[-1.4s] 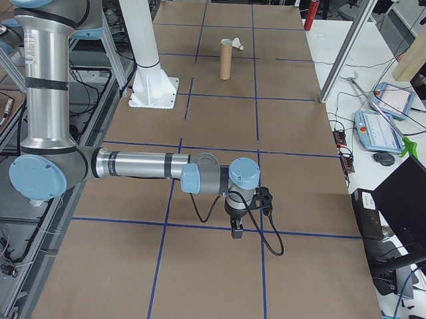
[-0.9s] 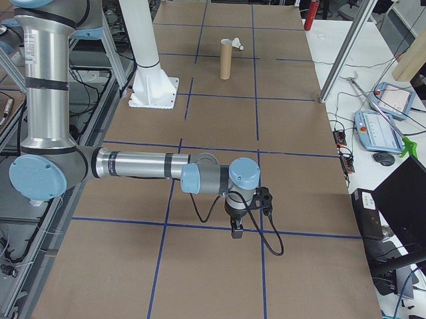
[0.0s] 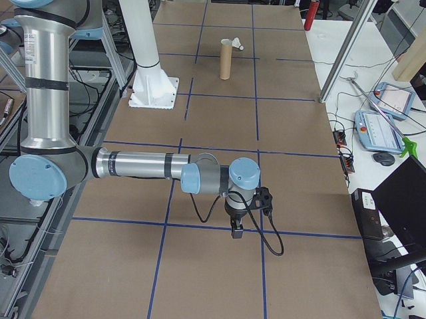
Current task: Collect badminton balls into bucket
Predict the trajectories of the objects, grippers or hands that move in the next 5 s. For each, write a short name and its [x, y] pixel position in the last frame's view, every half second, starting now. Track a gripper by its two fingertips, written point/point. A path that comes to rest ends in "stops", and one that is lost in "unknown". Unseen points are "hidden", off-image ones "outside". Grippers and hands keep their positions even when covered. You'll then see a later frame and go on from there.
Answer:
white shuttlecock: [237, 44] [237, 44] [237, 44] [237, 44] [237, 44] [237, 44] [237, 44] [234, 43] [239, 36] [243, 27] [238, 22]
left gripper: outside outside outside [238, 30]/[244, 28] [233, 39]/[240, 37] [234, 40]/[239, 39] [235, 41]/[237, 41] [233, 40]/[235, 40] [238, 33]/[240, 32] [243, 25]/[244, 24] [238, 19]/[240, 19]

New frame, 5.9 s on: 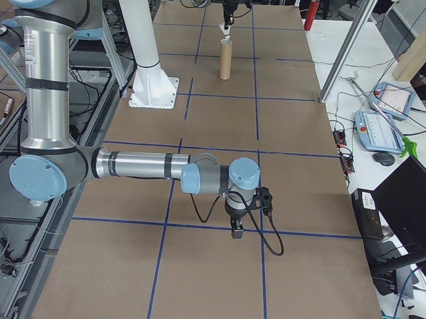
white shuttlecock: [226, 31] [226, 35] [226, 40] stops

